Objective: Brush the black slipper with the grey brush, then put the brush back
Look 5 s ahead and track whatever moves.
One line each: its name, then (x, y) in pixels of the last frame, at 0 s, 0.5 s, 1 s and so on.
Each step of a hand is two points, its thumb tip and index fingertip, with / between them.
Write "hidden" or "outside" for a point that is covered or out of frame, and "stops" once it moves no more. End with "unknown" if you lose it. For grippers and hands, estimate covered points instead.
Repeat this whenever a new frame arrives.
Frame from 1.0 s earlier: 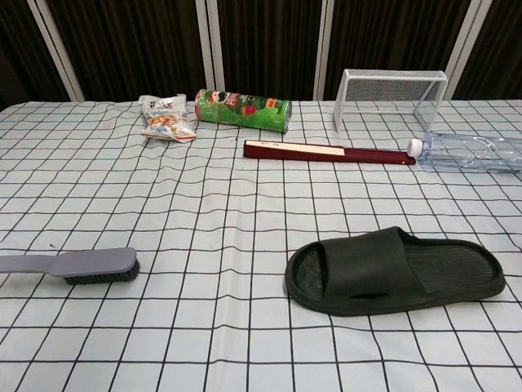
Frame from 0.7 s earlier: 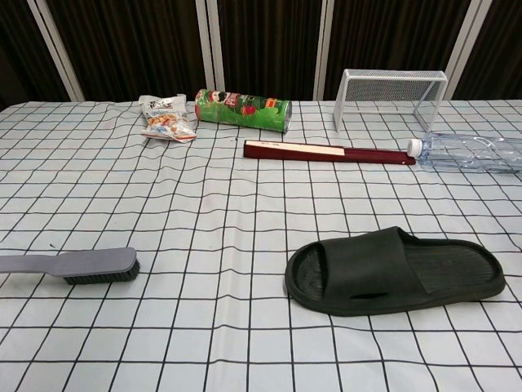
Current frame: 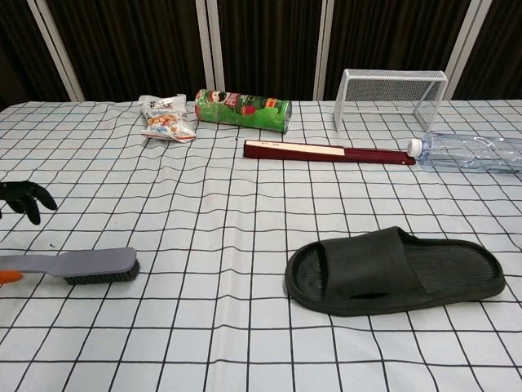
grey brush: (59, 265) (60, 263) (62, 262) (63, 263) (62, 249) (68, 216) (117, 185) (190, 176) (238, 184) (268, 202) (307, 219)
left robot hand: (22, 276)/(55, 208) (79, 279)/(104, 228) (94, 276)/(112, 238) (96, 274)/(111, 241) (95, 258)/(100, 234) (101, 222)/(93, 208) (150, 191)/(143, 176) (220, 182)/(216, 167) (267, 191)/(264, 176) (298, 210)/(294, 195) (335, 227)/(329, 212)
right robot hand: outside outside outside outside outside outside outside (497, 310)/(449, 241) (464, 327)/(385, 261) (445, 352)/(370, 278) (431, 366)/(359, 288)

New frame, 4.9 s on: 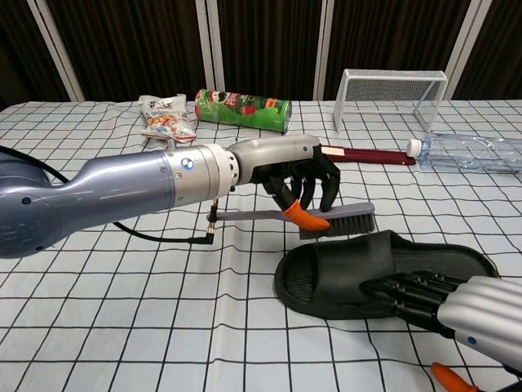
grey brush: (302, 217) (328, 225) (295, 243) (299, 237) (329, 233) (297, 243) (273, 222) (212, 198) (75, 228) (51, 237) (58, 238)
black slipper: (383, 277) (378, 279) (377, 280) (375, 283) (375, 283) (373, 283) (373, 283) (386, 271) (390, 268) stops
left robot hand: (329, 225)/(324, 211) (358, 231)/(352, 216) (321, 250)/(311, 235) (329, 245)/(318, 230) (362, 242)/(349, 228) (329, 256)/(313, 234) (309, 232)/(293, 212) (248, 208)/(227, 188) (103, 242)/(72, 224) (75, 253)/(68, 239) (67, 243)/(106, 189)
right robot hand: (432, 365)/(360, 287) (427, 371)/(354, 292) (423, 375)/(349, 296) (421, 381)/(346, 301) (423, 380)/(348, 301) (422, 382)/(347, 302) (422, 378)/(348, 297) (477, 268)/(427, 183) outside outside outside

